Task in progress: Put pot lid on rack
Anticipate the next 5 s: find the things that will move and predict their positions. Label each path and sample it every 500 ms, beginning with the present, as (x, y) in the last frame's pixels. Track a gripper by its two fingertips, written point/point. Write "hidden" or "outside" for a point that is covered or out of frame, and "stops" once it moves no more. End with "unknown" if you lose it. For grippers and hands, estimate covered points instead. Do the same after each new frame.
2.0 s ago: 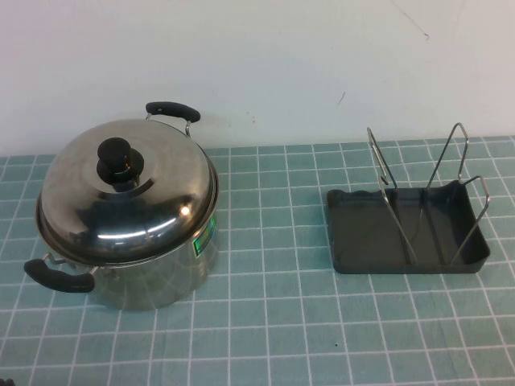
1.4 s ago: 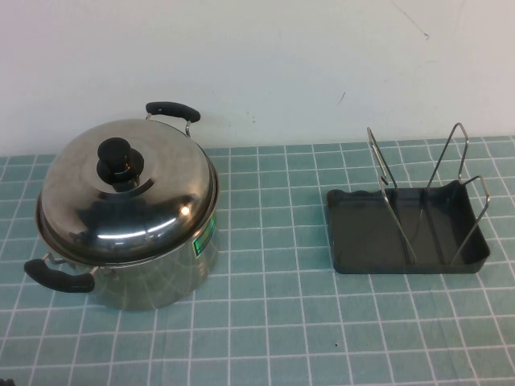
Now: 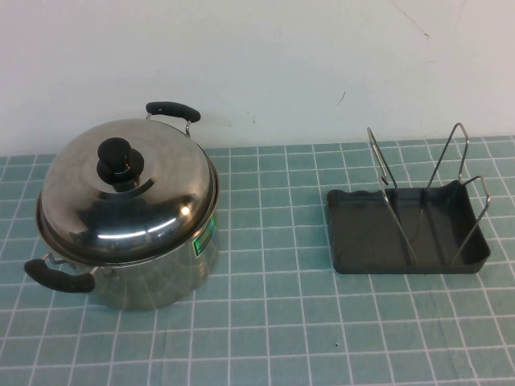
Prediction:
steel pot lid with black knob: (126, 191) (126, 191) (126, 191) (126, 191) (126, 191) (126, 191) (127, 156) (243, 118) (414, 165) (481, 222) (509, 224)
robot's left gripper: outside outside outside (45, 137)/(88, 140) (93, 123)/(147, 134) (101, 138)/(140, 144) (93, 98)/(121, 100) outside (327, 16)/(364, 42) (452, 110)/(496, 152) (493, 162)/outside

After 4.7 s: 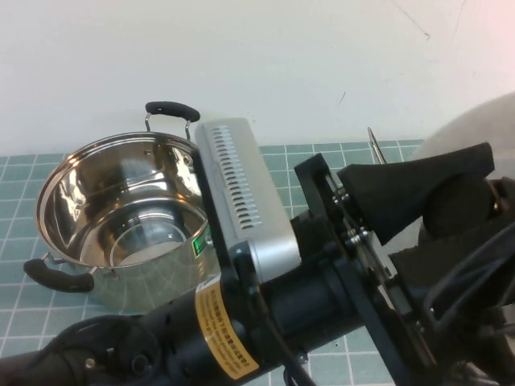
steel pot lid with black knob: (507, 245) (510, 210) (511, 169) (495, 117) (436, 117) (424, 156) (423, 165) stops
robot's left gripper: (485, 159)/outside (488, 156)/outside (378, 86)/(462, 147) (210, 113)/(212, 113) (190, 176)/(190, 176) (237, 195)/(237, 195) (215, 186)/(216, 187) outside (54, 154)/(55, 154) (222, 219)/(222, 219) (236, 325)/(236, 326)
robot's right gripper: outside outside outside outside (426, 111)/(432, 110) (410, 146)/(415, 145) (417, 138)/(445, 126) (488, 15)/(506, 0) outside outside outside

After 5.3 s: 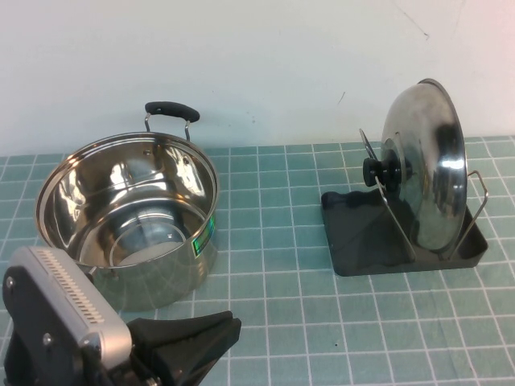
robot's left gripper: (235, 332)/(235, 332) (233, 333)/(233, 333) (58, 313)/(58, 313) outside outside outside outside stops

